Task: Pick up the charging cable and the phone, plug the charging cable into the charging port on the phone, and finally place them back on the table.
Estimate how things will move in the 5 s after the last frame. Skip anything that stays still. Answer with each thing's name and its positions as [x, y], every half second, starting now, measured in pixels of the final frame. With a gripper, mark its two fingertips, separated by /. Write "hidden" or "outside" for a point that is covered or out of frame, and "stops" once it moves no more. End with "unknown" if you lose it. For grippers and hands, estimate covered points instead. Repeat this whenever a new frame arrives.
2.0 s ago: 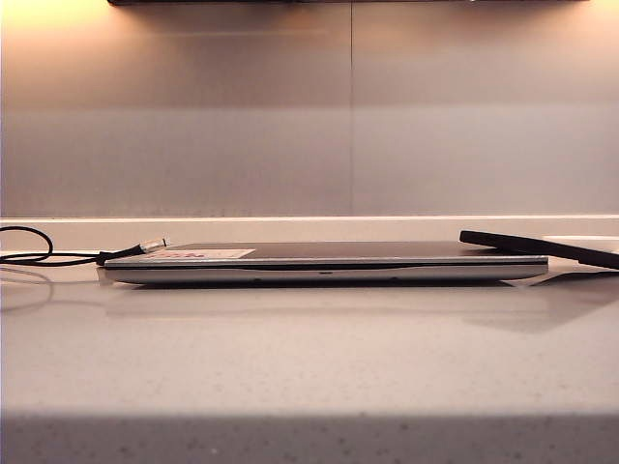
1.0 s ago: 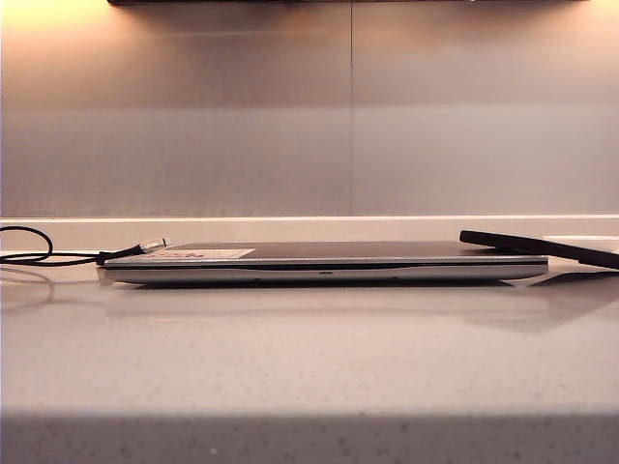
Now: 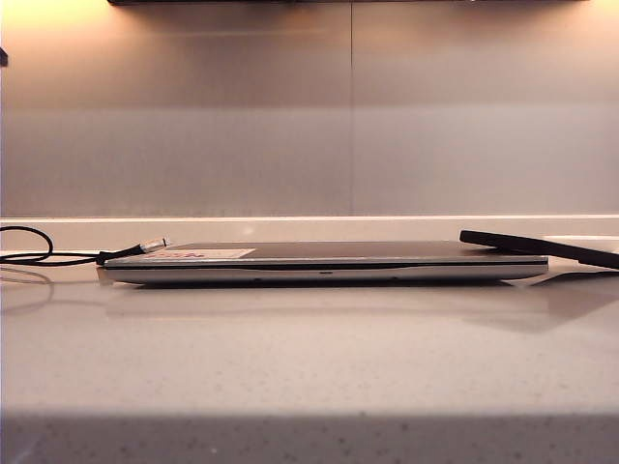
black charging cable: [82, 256] [82, 256] [82, 256] [82, 257] [82, 258] [82, 259] [78, 260] [67, 226] [54, 170] [65, 178] [68, 180]
robot's left gripper: [4, 63]/[9, 61] [98, 124]/[103, 124] [106, 202]/[110, 204] [98, 221]/[118, 240] [102, 240]/[121, 261] [110, 255]/[129, 276] [121, 268]/[125, 272] [104, 212]/[108, 214] [104, 131]/[108, 131] [132, 149]/[137, 148] [129, 156]/[134, 155]
robot's right gripper: outside outside outside outside outside outside outside outside [573, 15]/[574, 15] outside [608, 152]/outside

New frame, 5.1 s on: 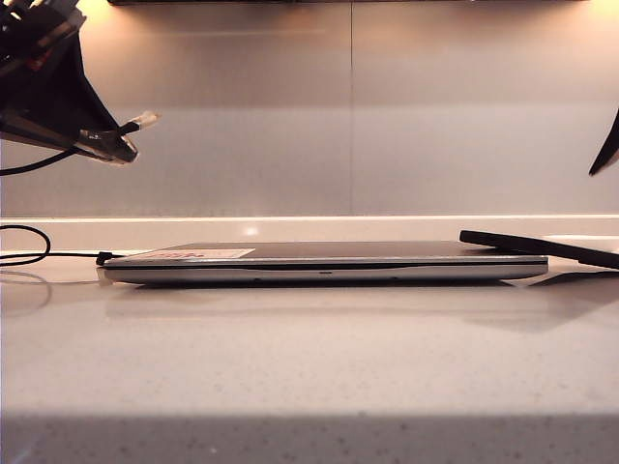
black phone: [545, 249] [542, 248] [536, 246] [529, 242] [522, 237] [515, 230] [527, 208] [579, 142] [617, 146] [617, 212] [617, 228]
robot's right gripper: [601, 169]/outside [559, 217]/[608, 279] [544, 214]/[585, 275] [535, 211]/[573, 270] [545, 223]/[567, 258] [556, 237]/[560, 243] [554, 199]/[558, 204] outside outside outside outside

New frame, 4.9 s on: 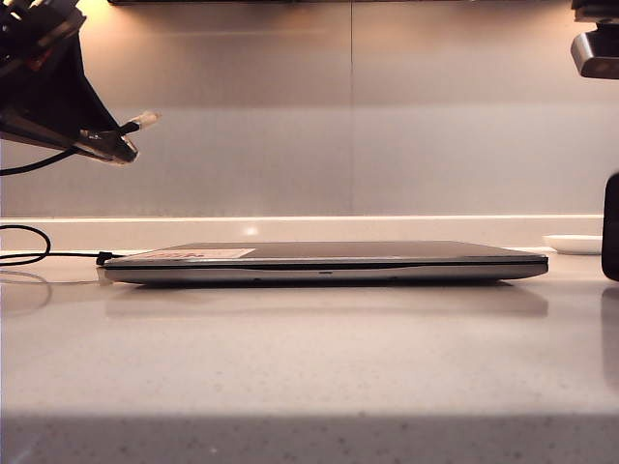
black charging cable: [68, 180] [68, 180] [71, 186] [84, 204] [100, 220] [113, 218] [116, 218] [116, 218] [116, 217] [116, 218] [113, 229]
black phone: [617, 227] [617, 229] [586, 210] [468, 150] [374, 129] [310, 121] [297, 123] [297, 126] [296, 124] [292, 121] [276, 116]
robot's left gripper: [129, 156]/[134, 155] [129, 156]/[134, 155] [125, 169]/[130, 167] [173, 202]/[178, 199] [203, 209]/[209, 203] [248, 195]/[254, 189] [249, 192]/[255, 186] [249, 192]/[255, 186] [249, 191]/[255, 185] [251, 190]/[257, 183] [247, 204]/[253, 197]
robot's right gripper: outside outside outside [446, 139]/[451, 143] [371, 123]/[375, 128] [303, 112]/[306, 119] [288, 129]/[291, 136] [286, 127]/[289, 133] [285, 126]/[288, 132] [278, 119]/[281, 126] [264, 117]/[268, 124]

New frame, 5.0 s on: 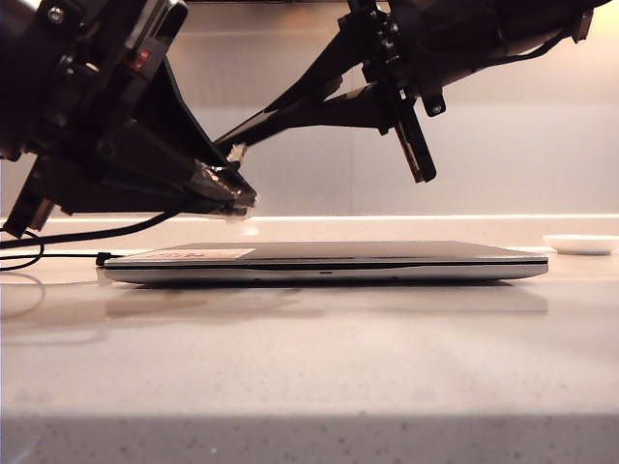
black phone: [277, 116] [271, 122] [277, 127] [279, 128] [282, 121] [288, 127] [290, 127] [288, 123] [282, 119] [284, 123] [277, 121]
robot's right gripper: [264, 116]/[267, 122] [262, 116]/[266, 123] [268, 126]/[272, 132] [271, 125]/[274, 131] [274, 117]/[278, 124] [286, 120]/[289, 127] [286, 122]/[289, 128] [284, 119]/[287, 125] [277, 117]/[280, 124] [279, 120]/[282, 127] [273, 120]/[276, 127]

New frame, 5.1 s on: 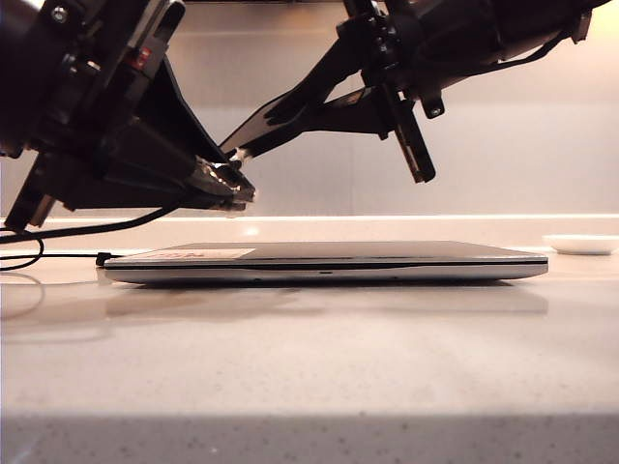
black charging cable: [115, 224] [117, 238] [156, 264] [253, 270] [276, 284] stops
black phone: [276, 121] [277, 131] [336, 147] [529, 149] [567, 191] [576, 248] [573, 266] stops
robot's left gripper: [247, 200]/[253, 193] [244, 207]/[254, 197] [257, 135]/[293, 87] [247, 40]/[252, 36] [211, 64]/[216, 60] [211, 64]/[216, 61] [207, 58]/[212, 54] outside [106, 60]/[110, 56] [119, 64]/[123, 61] outside
robot's right gripper: [266, 118]/[269, 124] [264, 127]/[268, 133] [332, 134]/[335, 140] [537, 138]/[542, 142] [559, 199]/[564, 203] [561, 247]/[600, 265] outside [595, 86]/[596, 86] outside stops

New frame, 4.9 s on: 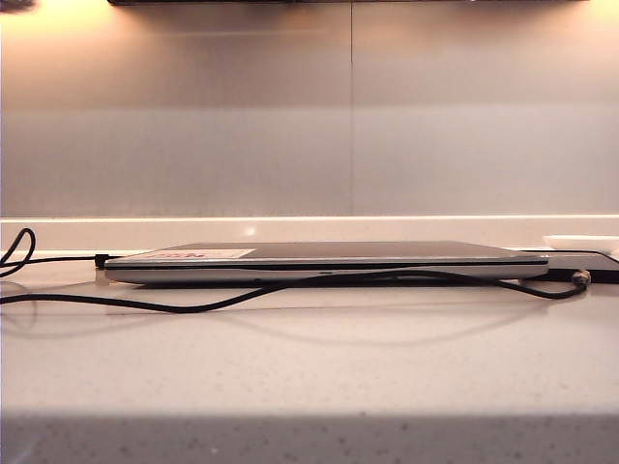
robot's left gripper: [31, 5]/[35, 1] outside outside outside stops

